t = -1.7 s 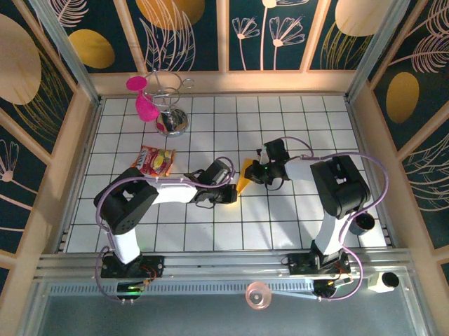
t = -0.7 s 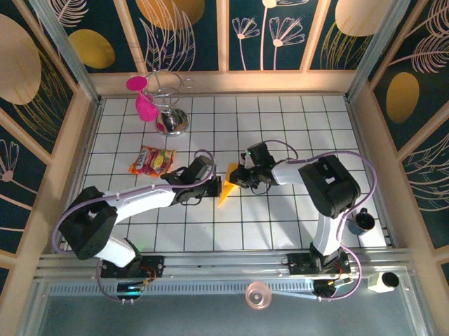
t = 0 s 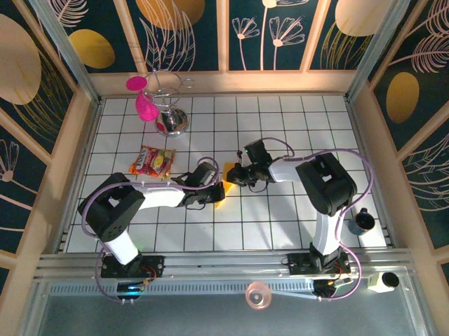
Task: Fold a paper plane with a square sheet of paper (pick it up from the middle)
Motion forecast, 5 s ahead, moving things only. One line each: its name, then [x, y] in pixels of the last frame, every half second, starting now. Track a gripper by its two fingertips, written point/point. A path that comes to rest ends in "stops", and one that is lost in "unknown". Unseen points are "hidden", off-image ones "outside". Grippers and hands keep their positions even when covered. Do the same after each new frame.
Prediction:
robot's left gripper: [222, 194]/[222, 194] [221, 195]/[221, 195] [219, 196]/[219, 196] [225, 188]/[225, 188] [224, 190]/[224, 190] [225, 190]/[225, 190] [225, 190]/[225, 190] [224, 190]/[224, 190] [225, 190]/[225, 190] [225, 177]/[232, 176] [189, 172]/[209, 167]
robot's right gripper: [226, 180]/[227, 181] [227, 176]/[228, 176] [227, 177]/[228, 177] [227, 177]/[228, 177] [232, 172]/[232, 172] [245, 155]/[245, 155] [229, 166]/[230, 166] [234, 167]/[234, 167] [243, 158]/[244, 158] [252, 142]/[257, 144] [231, 159]/[244, 163]

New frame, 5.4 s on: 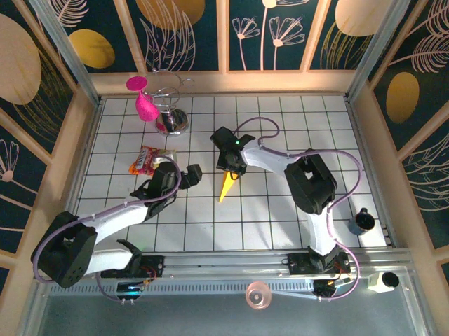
orange paper plane: [232, 176] [231, 176] [231, 177] [230, 177] [226, 176] [222, 175] [222, 175] [225, 176] [227, 176] [228, 174] [228, 172]
robot's left gripper: [175, 174]/[196, 168] [176, 177]/[197, 171] [177, 177]/[197, 171] [176, 176]/[197, 169] [165, 172]/[185, 163] [172, 178]/[191, 169] [193, 175]/[205, 169] [210, 173]/[216, 169] [216, 172]/[219, 170] [215, 170]/[215, 170] [210, 169]/[210, 169]
robot's right gripper: [224, 166]/[235, 169] [230, 169]/[238, 172] [235, 172]/[240, 174] [238, 169]/[238, 169] [220, 150]/[220, 150] [223, 164]/[223, 165] [234, 168]/[234, 168] [236, 169]/[236, 169] [236, 170]/[236, 170] [240, 164]/[240, 164] [243, 164]/[243, 164]

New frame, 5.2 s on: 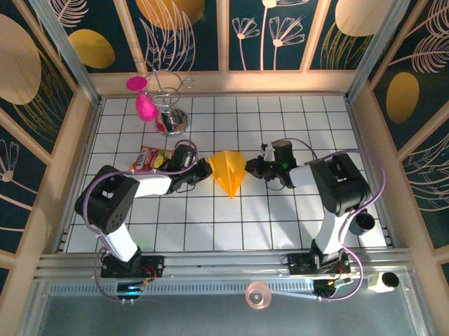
orange paper plane: [229, 171] [227, 174] [225, 177] [225, 178] [225, 178] [225, 178] [226, 178] [229, 180] [231, 173] [247, 141] [245, 140]
robot's left gripper: [210, 170]/[210, 170] [212, 172]/[212, 172] [213, 172]/[213, 172] [214, 172]/[214, 172] [214, 172]/[214, 172] [214, 172]/[214, 172] [214, 173]/[214, 172] [205, 172]/[212, 168] [180, 166]/[199, 157] [169, 172]/[190, 163] [171, 174]/[192, 165]
robot's right gripper: [243, 167]/[243, 167] [245, 162]/[252, 165] [225, 178]/[234, 179] [216, 182]/[227, 181] [218, 184]/[229, 183] [226, 180]/[233, 180] [225, 181]/[231, 181] [226, 185]/[231, 185] [229, 177]/[231, 177] [245, 145]/[246, 145] [244, 147]/[249, 146]

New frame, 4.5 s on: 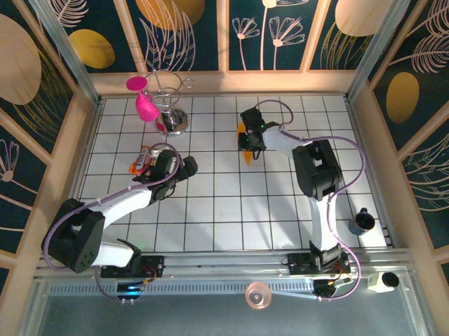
robot's left gripper: [169, 172]/[190, 163] [171, 175]/[192, 165] [172, 176]/[193, 167] [172, 176]/[193, 167] [174, 171]/[194, 162] [167, 156]/[189, 147] [119, 161]/[141, 146] [106, 167]/[131, 156] [113, 158]/[137, 151] [116, 155]/[141, 150] [119, 154]/[144, 150]
robot's right gripper: [245, 145]/[246, 145] [244, 147]/[249, 146] [242, 147]/[250, 146] [241, 142]/[250, 142] [241, 142]/[250, 142] [246, 130]/[260, 130] [304, 139]/[328, 149] [321, 159]/[343, 171] [310, 151]/[334, 158] [307, 150]/[331, 156] [307, 150]/[331, 156]

